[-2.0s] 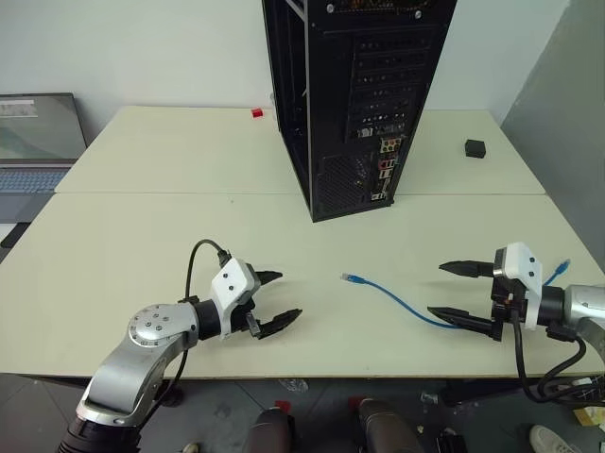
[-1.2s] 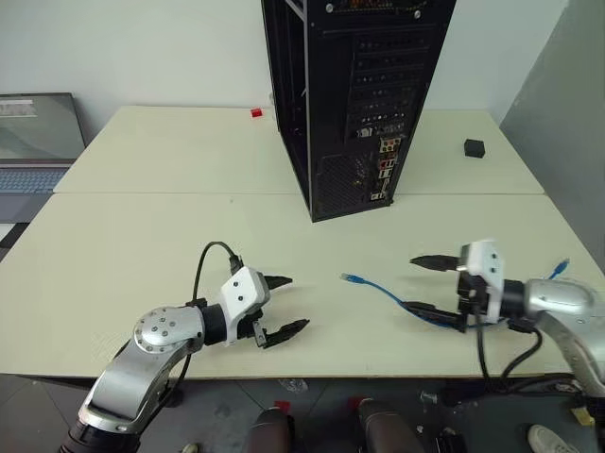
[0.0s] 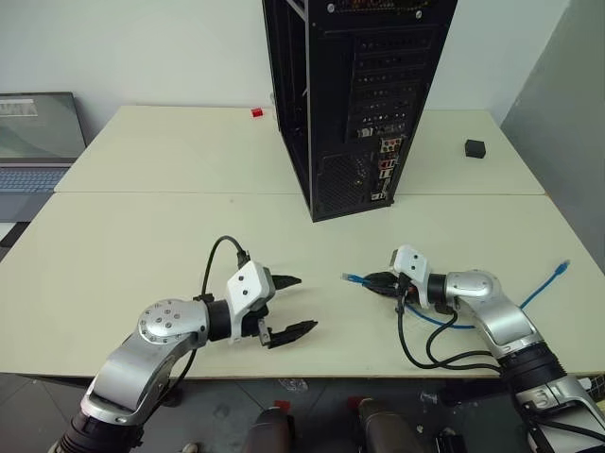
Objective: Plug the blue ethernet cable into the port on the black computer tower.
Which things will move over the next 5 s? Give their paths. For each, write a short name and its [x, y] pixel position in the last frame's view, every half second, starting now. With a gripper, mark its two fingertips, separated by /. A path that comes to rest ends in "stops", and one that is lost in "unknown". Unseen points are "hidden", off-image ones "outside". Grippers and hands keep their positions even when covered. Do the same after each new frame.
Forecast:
blue ethernet cable: [458, 304] [445, 304] [441, 304] [441, 301] [439, 303] [436, 298] [435, 294] [434, 295] [433, 299] [438, 296] [454, 274]
left gripper: [302, 280]/[319, 323] [317, 275]/[329, 316] [321, 282]/[327, 312] [326, 292]/[327, 300] [324, 292]/[325, 301] [325, 278]/[323, 288] [324, 271]/[321, 280] [322, 272]/[320, 280] [321, 269]/[320, 280] [317, 251]/[325, 275] [316, 205]/[350, 223]
right gripper: [363, 277]/[362, 284] [347, 292]/[347, 298] [342, 295]/[343, 301] [341, 291]/[341, 296] [342, 284]/[343, 306] [347, 259]/[340, 295] [331, 270]/[324, 294] [323, 275]/[321, 285] [326, 276]/[324, 282] [340, 263]/[339, 269] [381, 202]/[377, 208]

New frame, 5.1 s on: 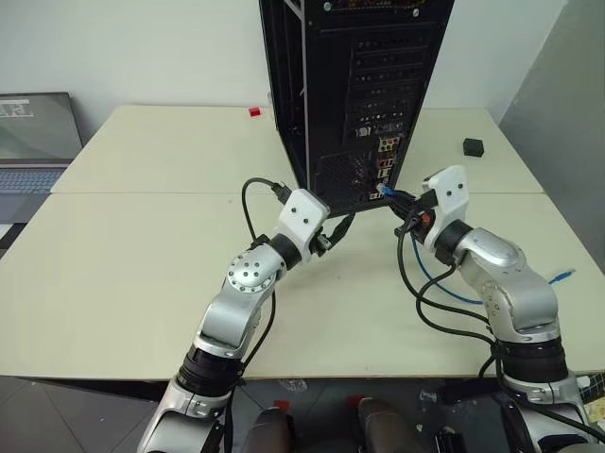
right gripper: [389, 190]/[385, 196] [400, 173]/[395, 178] [394, 171]/[390, 175] [391, 170]/[387, 174] [391, 168]/[387, 173] [391, 168]/[386, 173] [391, 167]/[386, 171] [392, 165]/[387, 170] [389, 164]/[384, 169] [388, 163]/[381, 170] [390, 163]/[378, 173]

